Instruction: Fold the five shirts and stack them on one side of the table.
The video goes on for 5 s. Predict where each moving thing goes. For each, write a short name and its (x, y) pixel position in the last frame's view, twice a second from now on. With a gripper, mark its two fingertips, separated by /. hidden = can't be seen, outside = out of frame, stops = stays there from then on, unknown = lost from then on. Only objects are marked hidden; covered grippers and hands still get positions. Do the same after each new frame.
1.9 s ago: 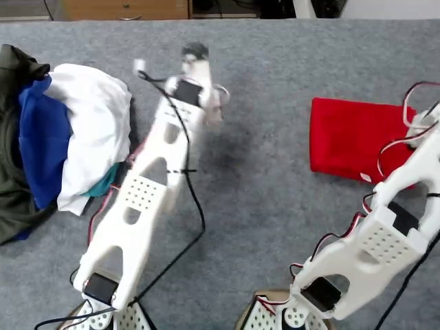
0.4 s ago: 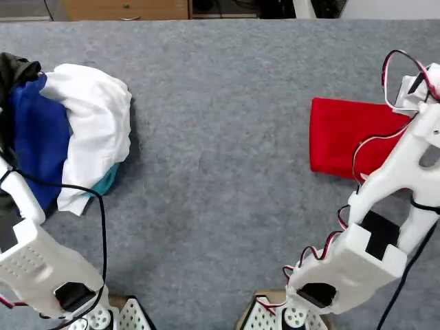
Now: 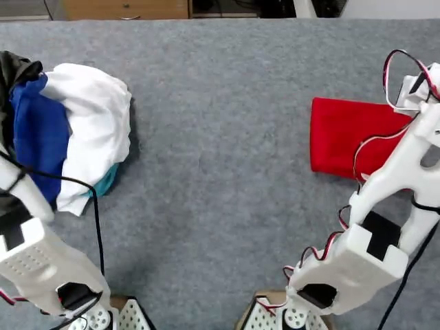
dark olive green shirt: (11, 136) (11, 136) (11, 136) (11, 137) (13, 143) (15, 153) (85, 163) (141, 162) (115, 152) (110, 150) (110, 150)
white shirt: (89, 131) (89, 131) (89, 131) (89, 131) (89, 131) (88, 131) (83, 130) (79, 129) stops
left gripper: outside outside outside outside (22, 114)/(18, 117) (28, 115)/(24, 120) (166, 143)/(162, 149) (253, 110)/(252, 117) (111, 61)/(111, 69) (214, 98)/(213, 105) (121, 77)/(121, 86)
right gripper: (399, 112)/(403, 118) (400, 113)/(404, 118) (400, 113)/(404, 118) (400, 113)/(404, 118) (399, 114)/(403, 119) (394, 120)/(398, 125) (393, 121)/(397, 126) (393, 122)/(396, 128) (360, 113)/(364, 118) (348, 108)/(352, 112) (295, 107)/(300, 112)

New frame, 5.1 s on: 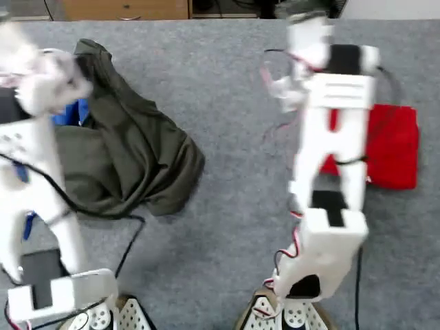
dark olive green shirt: (110, 150) (110, 150) (114, 149) (138, 152) (173, 160) (178, 162) (172, 160) (165, 158) (162, 158) (159, 157) (172, 158)
blue shirt: (40, 143) (40, 143) (40, 143) (40, 143) (40, 143) (40, 143) (34, 153) (26, 166) (23, 169) stops
white shirt: (79, 129) (79, 129) (79, 129) (79, 129) (79, 129) (79, 129) (65, 127) (48, 123) (41, 122) (36, 122) (37, 122)
left gripper: (89, 69)/(89, 78) (27, 140)/(24, 145) (22, 148)/(20, 152) (41, 130)/(38, 135) (73, 100)/(71, 106) (136, 86)/(126, 112) (114, 92)/(106, 113) (69, 102)/(65, 109) (49, 97)/(44, 105) (34, 87)/(27, 100) (30, 82)/(23, 96)
right gripper: (282, 107)/(287, 112) (157, 134)/(172, 148) (167, 138)/(177, 147) (209, 151)/(213, 156) (257, 172)/(261, 177) (237, 170)/(241, 175) (229, 169)/(233, 174) (227, 168)/(233, 173) (233, 170)/(238, 176) (241, 172)/(246, 179) (289, 187)/(293, 192)

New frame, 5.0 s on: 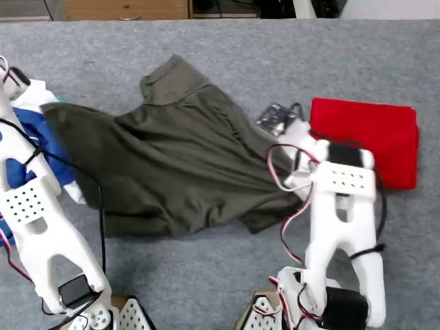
dark olive green shirt: (172, 158) (175, 158) (175, 158) (177, 160) (188, 169) (194, 181) (188, 182) (177, 190) stops
teal shirt: (76, 138) (76, 138) hidden (77, 138) (82, 141) stops
left gripper: (30, 82)/(23, 96) (70, 94)/(60, 100) (119, 158)/(106, 173) (139, 198)/(122, 212) (131, 224)/(125, 227) (137, 229)/(132, 234) (129, 219)/(121, 230) (123, 208)/(110, 231) (89, 165)/(77, 185) (81, 123)/(70, 141) (82, 126)/(70, 144)
right gripper: (289, 187)/(293, 192) (285, 162)/(294, 176) (268, 148)/(284, 166) (258, 163)/(272, 175) (284, 191)/(289, 196) (296, 215)/(301, 221) (300, 203)/(307, 213) (298, 171)/(308, 186) (268, 117)/(281, 131) (245, 104)/(261, 115) (248, 100)/(264, 110)

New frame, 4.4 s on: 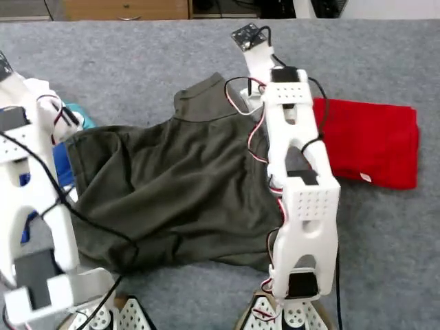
left gripper: (81, 122)/(70, 140) (82, 125)/(70, 144) (82, 128)/(69, 147) (84, 131)/(70, 150) (90, 131)/(79, 148) (92, 134)/(83, 148) (87, 141)/(82, 148) (81, 146)/(77, 151) stops
right gripper: (245, 105)/(260, 115) (248, 101)/(263, 111) (251, 98)/(267, 106) (253, 95)/(269, 102) (253, 93)/(269, 101) (247, 99)/(261, 105) (235, 114)/(242, 118) (244, 123)/(249, 126) (253, 117)/(262, 122) (253, 103)/(268, 111) (227, 104)/(242, 110)

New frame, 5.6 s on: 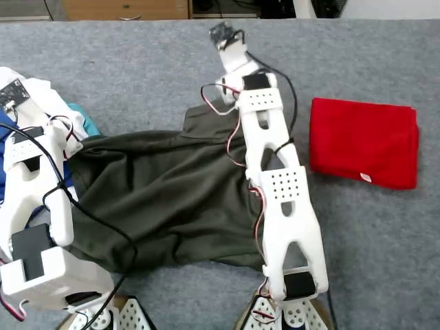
dark olive green shirt: (177, 193) (177, 193) (177, 193) (177, 193) (177, 193) (178, 191) (179, 187) (190, 187) (214, 194) (238, 200) (253, 208)
right gripper: (222, 100)/(238, 103) (222, 94)/(238, 98) (221, 102)/(237, 106) (219, 110)/(233, 114) (219, 111)/(229, 114) (222, 107)/(227, 109) (231, 92)/(236, 94) (236, 82)/(241, 85) outside outside outside

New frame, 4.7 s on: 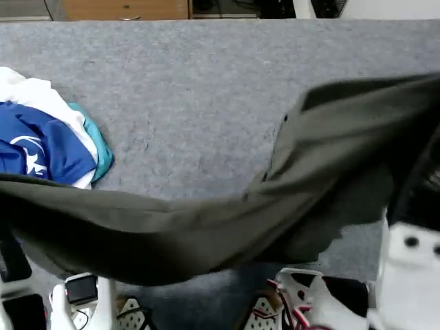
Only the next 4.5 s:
dark olive green shirt: (247, 203) (257, 211) (266, 218) (238, 176) (201, 121) (191, 107) (203, 140) (207, 150) (211, 157) (215, 159)
left gripper: outside outside outside outside (69, 48)/(66, 52) (74, 25)/(71, 29) (98, 84)/(95, 89) (110, 133)/(107, 138) (116, 165)/(113, 170) (123, 186)/(119, 191)
right gripper: outside outside outside outside (294, 14)/(298, 18) (287, 10)/(291, 14) (289, 43)/(293, 47) (296, 87)/(300, 92) (297, 135)/(301, 140) (302, 171)/(307, 176)

